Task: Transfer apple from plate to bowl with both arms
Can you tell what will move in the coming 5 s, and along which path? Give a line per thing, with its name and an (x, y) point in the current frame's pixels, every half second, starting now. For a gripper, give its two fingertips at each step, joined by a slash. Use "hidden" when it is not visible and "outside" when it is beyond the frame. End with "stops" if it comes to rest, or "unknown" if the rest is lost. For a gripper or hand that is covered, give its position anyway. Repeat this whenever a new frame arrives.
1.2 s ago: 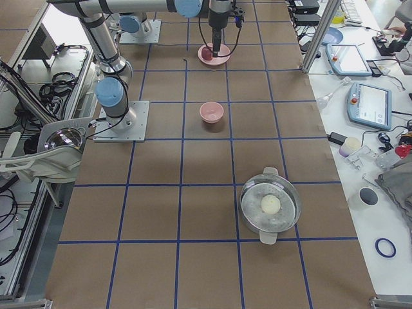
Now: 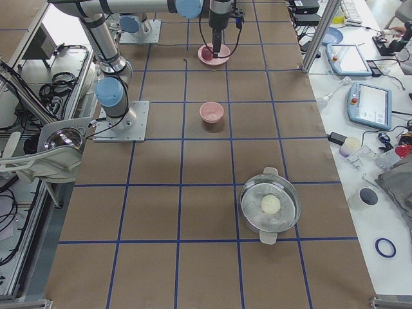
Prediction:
red apple: (207, 54) (207, 54) (207, 54) hidden hidden hidden (207, 54) (211, 50) (216, 45) hidden hidden
pink bowl: (211, 112) (211, 112) (211, 112) (211, 112) (211, 112) (211, 112) (211, 112) (215, 110) (219, 107) (220, 96) (218, 82)
left gripper: outside outside outside outside outside (207, 45)/(207, 39) (206, 55)/(207, 51) (211, 51)/(211, 47) (217, 46)/(217, 42) stops
right gripper: (216, 58)/(216, 54) (216, 58)/(216, 55) (216, 59)/(216, 55) (219, 72)/(220, 68) (224, 92)/(226, 88) (228, 111)/(232, 107) (222, 123)/(225, 120) (221, 121)/(225, 119) (221, 118)/(225, 117) (221, 107)/(224, 106) (220, 91)/(223, 91)

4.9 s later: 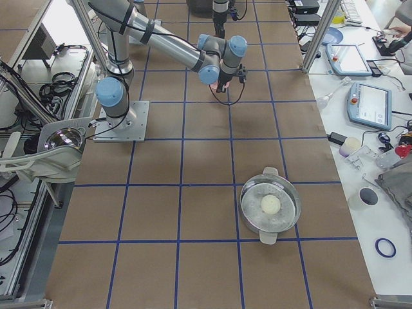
left gripper: (220, 44)/(220, 39) (218, 49)/(218, 44) (216, 55)/(216, 49) (212, 67)/(216, 64) (209, 75)/(217, 76) (209, 73)/(219, 74) (208, 60)/(218, 62) (207, 50)/(218, 51) outside outside outside
right gripper: (220, 91)/(223, 91) (221, 91)/(224, 90) (223, 91)/(226, 88) (227, 89)/(230, 85) (231, 87)/(234, 83) (231, 86)/(233, 82) (230, 86)/(233, 82) (230, 83)/(233, 78) (230, 73)/(232, 68) (226, 64)/(228, 60) (223, 56)/(224, 52)

